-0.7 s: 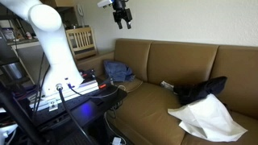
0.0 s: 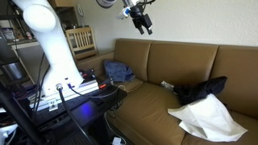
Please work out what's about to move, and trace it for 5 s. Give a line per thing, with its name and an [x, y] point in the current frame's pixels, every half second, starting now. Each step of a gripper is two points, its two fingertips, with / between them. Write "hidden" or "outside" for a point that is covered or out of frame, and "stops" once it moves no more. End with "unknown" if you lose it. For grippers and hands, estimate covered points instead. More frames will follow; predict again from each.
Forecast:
gripper: [151, 33]/[144, 33] [171, 49]/[164, 48] [177, 52]/[167, 53] [184, 72]/[175, 72] [182, 78]/[176, 77] [179, 80]/[173, 79] [181, 99]/[177, 94] [187, 103]/[185, 98] [191, 103]/[191, 101] [190, 106]/[191, 105] [193, 109]/[190, 107]

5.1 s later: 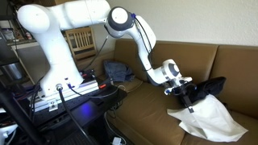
white cloth: [208, 120] [208, 121] [209, 123] [183, 136] [180, 125] [184, 108] [180, 100] [172, 96] [163, 93] [157, 94] [152, 97]
black garment: [200, 91] [200, 92] [200, 94] stops
gripper: [193, 112]/[189, 109] [188, 117]/[185, 114] [186, 118]/[185, 118] [160, 138]/[160, 137] [167, 120]/[167, 120] [187, 86]/[187, 86] [188, 60]/[188, 60] [180, 61]/[180, 61] [154, 63]/[154, 63] [127, 67]/[127, 67] [120, 69]/[117, 67]

